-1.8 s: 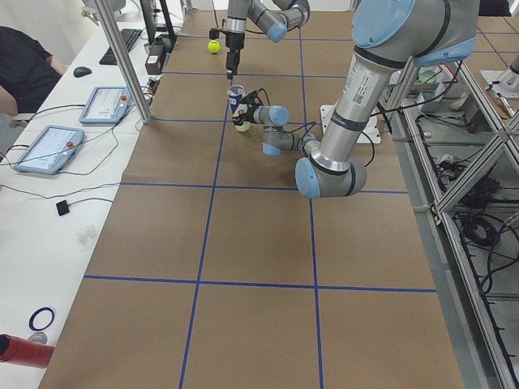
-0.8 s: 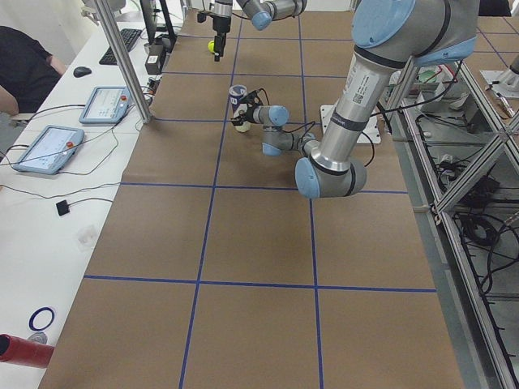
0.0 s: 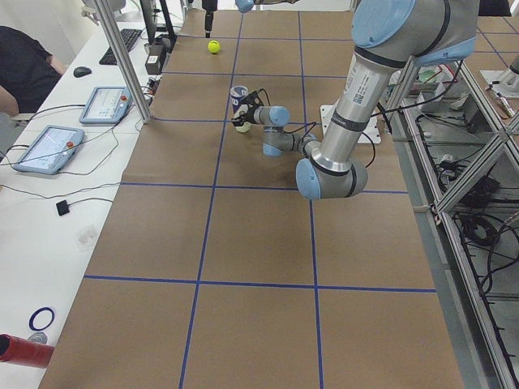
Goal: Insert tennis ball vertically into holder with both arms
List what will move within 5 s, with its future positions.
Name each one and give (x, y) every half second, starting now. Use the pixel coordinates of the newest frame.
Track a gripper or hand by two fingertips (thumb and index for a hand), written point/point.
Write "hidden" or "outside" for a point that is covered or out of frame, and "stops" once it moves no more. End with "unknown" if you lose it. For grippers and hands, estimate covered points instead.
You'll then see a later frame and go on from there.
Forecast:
yellow tennis ball: (214, 47) (214, 47) (214, 47) (214, 47) (214, 47) (213, 47) (211, 44) (209, 43) (211, 51) (213, 58) (217, 66)
robot's right gripper: (208, 40)/(210, 33) (208, 35)/(208, 27) (207, 37)/(206, 29) (211, 45)/(209, 35) (214, 50)/(212, 40) (216, 52)/(214, 42) (216, 52)/(214, 44) (209, 44)/(207, 37) (201, 49)/(201, 43) (206, 64)/(209, 60) (214, 67)/(217, 65)

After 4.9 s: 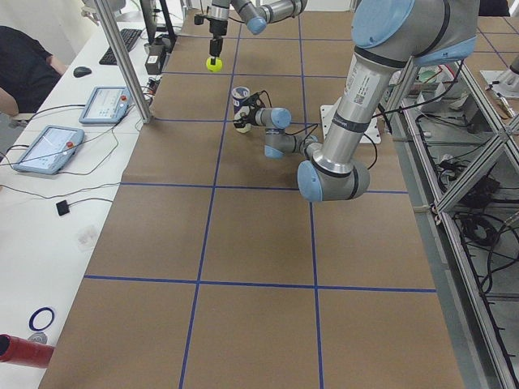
yellow tennis ball: (214, 64) (224, 71) (234, 78) (238, 81) (240, 82) (241, 96) (242, 112) stops
robot's left gripper: (235, 121)/(248, 112) (235, 122)/(249, 112) (235, 122)/(249, 113) (235, 122)/(249, 113) (235, 122)/(249, 113) (235, 122)/(249, 113) (235, 122)/(249, 113) (236, 122)/(249, 113) (242, 124)/(256, 114) (251, 137)/(266, 126) (231, 163)/(246, 150)
robot's right gripper: (212, 66)/(215, 64) (223, 69)/(226, 68) (233, 81)/(236, 79) (237, 83)/(239, 81) (238, 84)/(241, 82) (239, 85)/(242, 83) (238, 84)/(243, 81) (238, 83)/(243, 81) (238, 81)/(243, 78) (234, 52)/(240, 50) (230, 32)/(233, 28)

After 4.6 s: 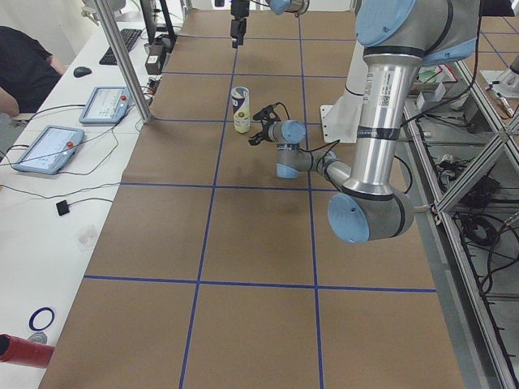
hand on the left: outside outside outside (50, 84)/(57, 88) (48, 78)/(53, 79) (45, 71)/(50, 71) (43, 66)/(47, 63) stops
robot's left gripper: (250, 141)/(265, 130) (225, 169)/(240, 155) (187, 200)/(205, 187) (173, 231)/(192, 213) (184, 273)/(204, 250) (199, 287)/(215, 261) (211, 279)/(216, 250) (214, 280)/(217, 250) (214, 280)/(217, 250) (217, 283)/(220, 253) (221, 287)/(224, 258)
robot's right gripper: (232, 46)/(238, 43) (231, 31)/(233, 26) (235, 22)/(232, 15) (246, 14)/(242, 9) (250, 12)/(246, 5) (256, 14)/(252, 7) (255, 12)/(253, 6) (258, 5)/outside (258, 6)/outside (257, 10)/(257, 4) (257, 10)/(257, 4)

